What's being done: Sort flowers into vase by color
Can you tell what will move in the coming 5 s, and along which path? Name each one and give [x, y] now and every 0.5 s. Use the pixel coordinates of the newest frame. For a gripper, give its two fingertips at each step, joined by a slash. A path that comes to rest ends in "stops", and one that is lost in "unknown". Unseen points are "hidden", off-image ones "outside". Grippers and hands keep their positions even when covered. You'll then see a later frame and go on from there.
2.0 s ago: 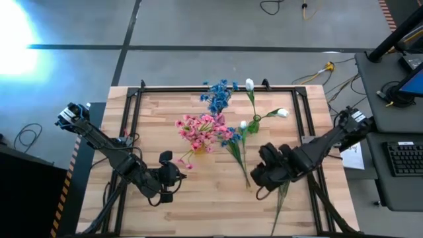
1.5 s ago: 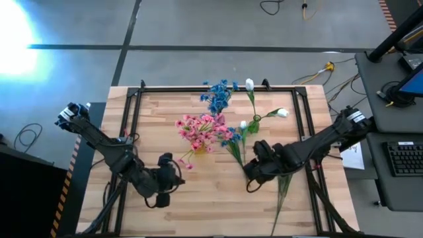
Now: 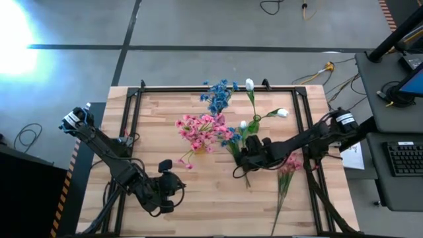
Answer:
white tulip: [244, 144] [244, 144] [244, 144] [243, 145] [238, 143] [244, 135] [249, 126] [248, 127] [238, 147] [242, 174] [243, 190]
robot's left gripper: [186, 186]/[186, 186] [185, 185]/[185, 185] [185, 185]/[185, 185] [185, 185]/[185, 185] [185, 185]/[185, 185] [185, 185]/[185, 185] [185, 185]/[185, 185] [187, 184]/[187, 184] [203, 197]/[203, 197] [206, 193]/[206, 198] [209, 190]/[208, 201]
robot's right gripper: [242, 148]/[246, 146] [242, 150]/[247, 147] [243, 151]/[247, 149] [248, 153]/[249, 153] [244, 153]/[244, 153] [245, 147]/[245, 147] [252, 140]/[252, 140] [252, 138]/[252, 138] [249, 158]/[249, 158] [242, 184]/[242, 184] [239, 189]/[239, 189]

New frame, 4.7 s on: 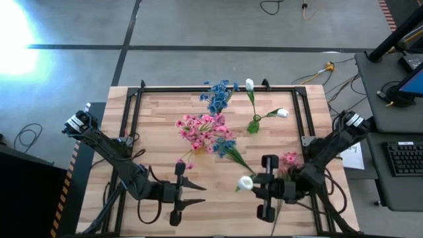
white tulip: [247, 184] [240, 195] [234, 201] [231, 193] [233, 175] [238, 173] [243, 182] [245, 182] [252, 157] [261, 122] [265, 105]
robot's left gripper: [207, 191]/[206, 200] [216, 188]/[215, 199] [228, 188]/[227, 199] [233, 188]/[233, 191] [229, 186]/[229, 186] [229, 184]/[229, 184] [227, 179]/[227, 180] [227, 177]/[227, 177] [221, 177]/[222, 186] [209, 174]/[211, 188] [195, 160]/[198, 172]
robot's right gripper: [244, 183]/[244, 183] [232, 189]/[232, 189] [228, 193]/[228, 193] [227, 193]/[227, 193] [230, 185]/[231, 180] [231, 181]/[234, 171] [229, 181]/[231, 171] [230, 177]/[230, 176] [239, 158]/[239, 158] [255, 120]/[256, 120] [258, 107]/[258, 107]

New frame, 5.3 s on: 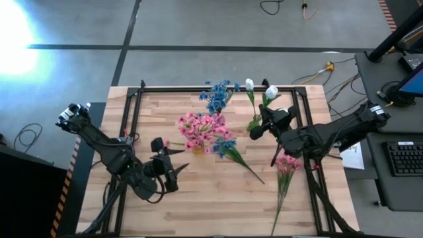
white tulip: [266, 103] [270, 97] [268, 97] [265, 97] [263, 98] [262, 102] [261, 107] [258, 114] [257, 118] stops
robot's left gripper: [185, 152]/[189, 163] [181, 148]/[185, 159] [180, 148]/[184, 159] [180, 148]/[184, 159] [180, 148]/[184, 159] [180, 148]/[184, 159] [180, 148]/[184, 159] [179, 148]/[183, 159] [180, 154]/[183, 165] [176, 169]/[178, 180] [176, 173]/[178, 184]
robot's right gripper: [260, 105]/[260, 105] [264, 97]/[265, 97] [261, 97]/[261, 96] [260, 97]/[260, 97] [260, 97]/[260, 97] [259, 98]/[260, 97] [256, 99]/[261, 97] [253, 102]/[263, 98] [252, 104]/[265, 97] [246, 132]/[255, 119] [239, 178]/[242, 165]

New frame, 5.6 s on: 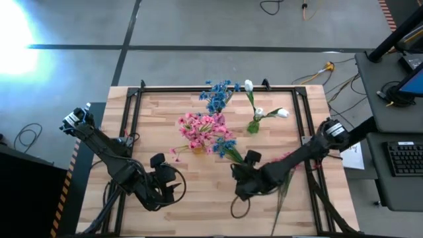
blue flower bunch: [232, 154] [232, 154] [232, 154] [231, 155] [233, 169] [235, 184] [233, 195] [224, 203] [221, 207] [224, 199] [227, 192]
robot's left gripper: [178, 172]/[181, 183] [178, 170]/[181, 181] [179, 170]/[182, 181] [179, 170]/[182, 181] [179, 169]/[182, 180] [181, 174]/[184, 185] [198, 193]/[196, 206] [219, 185]/[220, 198] [221, 186]/[222, 193] [219, 183]/[220, 184] [213, 176]/[213, 176]
robot's right gripper: [236, 176]/[241, 163] [237, 166]/[243, 155] [239, 164]/[244, 157] [241, 162]/[242, 160] [240, 162]/[240, 161] [250, 177]/[250, 177] [245, 199]/[245, 199] [221, 196]/[221, 196] [216, 195]/[216, 195] [214, 187]/[215, 184] [216, 185]/[219, 174]

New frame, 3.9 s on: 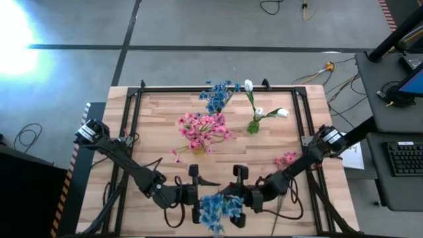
blue flower bunch: [220, 208] [223, 201] [226, 193] [229, 188] [231, 185] [235, 174] [243, 152] [248, 128] [243, 105] [244, 100] [243, 98]
robot's left gripper: [221, 185]/[222, 195] [220, 185]/[221, 186] [213, 177]/[213, 177] [212, 176]/[212, 176] [212, 176]/[212, 176] [208, 174]/[210, 181] [197, 170]/[199, 179] [172, 136]/[175, 144] [175, 110]/[177, 115] [175, 101]/[177, 104] [186, 106]/[187, 110]
robot's right gripper: [216, 197]/[216, 196] [214, 186]/[214, 185] [217, 185]/[220, 176] [211, 185]/[214, 171] [211, 181]/[211, 179] [220, 168]/[220, 166] [233, 134]/[234, 133] [235, 126]/[235, 126] [228, 109]/[228, 109] [229, 105]/[230, 105] [229, 105]/[230, 105]

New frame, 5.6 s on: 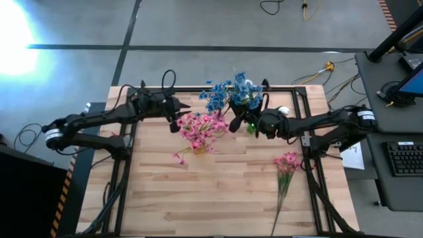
blue flower bunch: [243, 97] [242, 97] [241, 97] [240, 97] [238, 98] [237, 99] [236, 99] [234, 100] [232, 100] [229, 100] [227, 100]
robot's left gripper: [190, 107]/[191, 111] [196, 109]/[196, 113] [199, 111]/[200, 114] stops
robot's right gripper: [229, 101]/[230, 101] [228, 99]/[229, 98] [228, 100]/[228, 99] [227, 101]/[227, 100] [226, 101]/[226, 101] [225, 102]/[226, 101] [224, 103]/[225, 103] [224, 104]/[225, 103] [221, 104]/[222, 103] stops

